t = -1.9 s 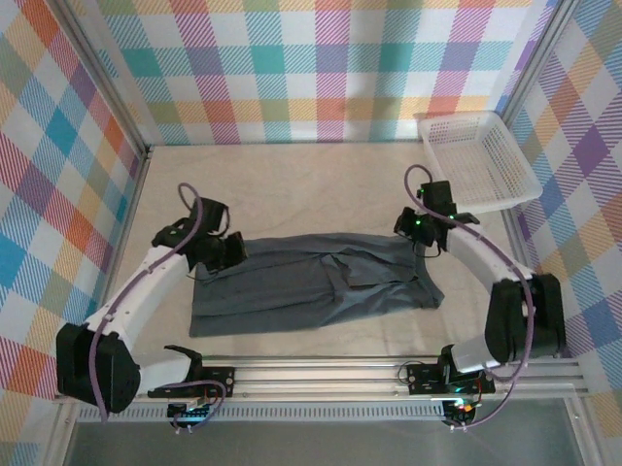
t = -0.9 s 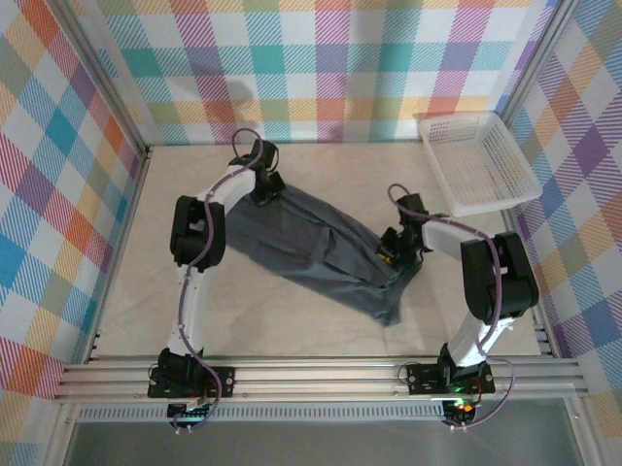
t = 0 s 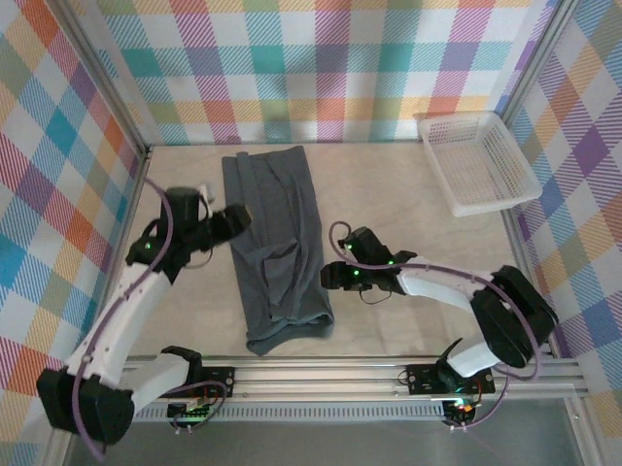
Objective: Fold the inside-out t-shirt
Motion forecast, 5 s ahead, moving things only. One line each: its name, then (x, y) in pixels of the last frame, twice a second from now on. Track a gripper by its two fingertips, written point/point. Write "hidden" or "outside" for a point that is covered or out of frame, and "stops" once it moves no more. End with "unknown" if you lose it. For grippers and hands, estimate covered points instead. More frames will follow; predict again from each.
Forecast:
dark grey t-shirt: (278, 248) (278, 248) (278, 248) (278, 248) (278, 247) (285, 257) (287, 245) (283, 208) (283, 208) (291, 233) (298, 259)
robot's left gripper: (231, 225)/(248, 216) (226, 294)/(246, 281) (242, 308)/(252, 300) (242, 308)/(256, 299) (252, 304)/(252, 304) (255, 310)/(256, 310) (239, 264)/(240, 264) (233, 192)/(244, 184) (228, 245)/(243, 232) (246, 268)/(247, 267) (242, 307)/(257, 296)
robot's right gripper: (323, 280)/(339, 281) (316, 288)/(317, 289) (313, 282)/(313, 282) (314, 283)/(314, 283) (315, 283)/(315, 283) (331, 299)/(332, 299) (321, 241)/(321, 241) (305, 169)/(318, 173) (327, 218)/(341, 223) (337, 244)/(337, 244) (339, 263)/(350, 267)

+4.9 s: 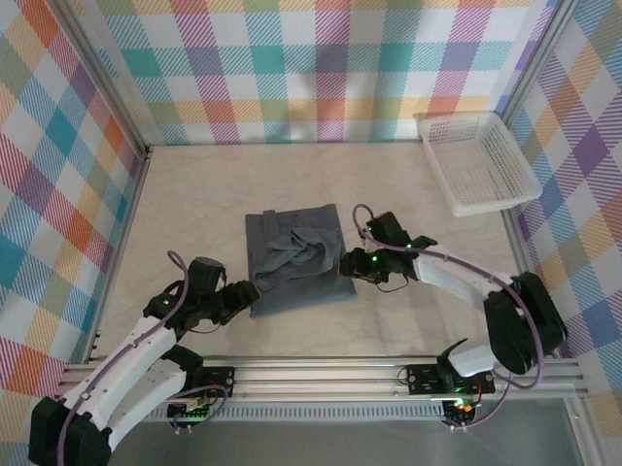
dark grey t-shirt: (298, 259) (298, 259) (298, 259) (298, 259) (298, 259) (298, 259) (298, 259) (299, 259) (288, 228) (270, 193) (271, 221)
robot's left gripper: (241, 308)/(256, 296) (253, 286)/(267, 276) (258, 280)/(264, 276) (260, 229)/(262, 227) (230, 212)/(249, 196) (234, 233)/(261, 223) (241, 227)/(267, 218) (255, 225)/(263, 222) (262, 214)/(262, 214) (240, 209)/(240, 208) (239, 271)/(239, 271)
robot's right gripper: (341, 271)/(353, 275) (324, 260)/(324, 260) (323, 255)/(323, 255) (321, 217)/(325, 220) (332, 196)/(348, 202) (318, 206)/(338, 204) (323, 209)/(335, 209) (320, 210)/(331, 210) (318, 202)/(318, 202) (321, 168)/(321, 168) (327, 249)/(327, 249)

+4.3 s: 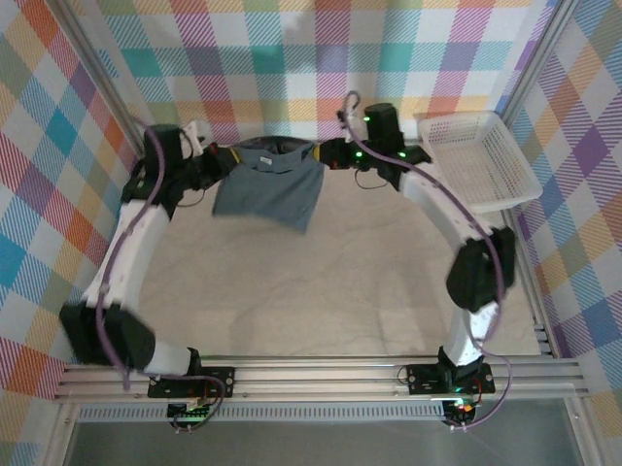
dark grey t-shirt: (270, 183) (271, 210) (272, 237) (272, 253) (255, 251) (221, 243) (206, 218) (205, 192) (205, 177) (205, 165) (205, 165)
robot's left gripper: (237, 161)/(238, 160) (243, 277)/(244, 277) (226, 253)/(227, 253) (208, 248)/(228, 234) (209, 244)/(236, 229) (194, 261)/(216, 241) (199, 244)/(209, 233) (202, 189)/(210, 180) (197, 201)/(211, 185) (191, 237)/(227, 231) (192, 242)/(224, 237)
robot's right gripper: (317, 155)/(317, 155) (330, 263)/(330, 263) (312, 220)/(312, 220) (304, 216)/(318, 216) (303, 249)/(310, 251) (237, 238)/(249, 241) (295, 232)/(310, 236) (324, 204)/(339, 211) (381, 202)/(406, 213) (413, 247)/(447, 249) (413, 226)/(444, 227)

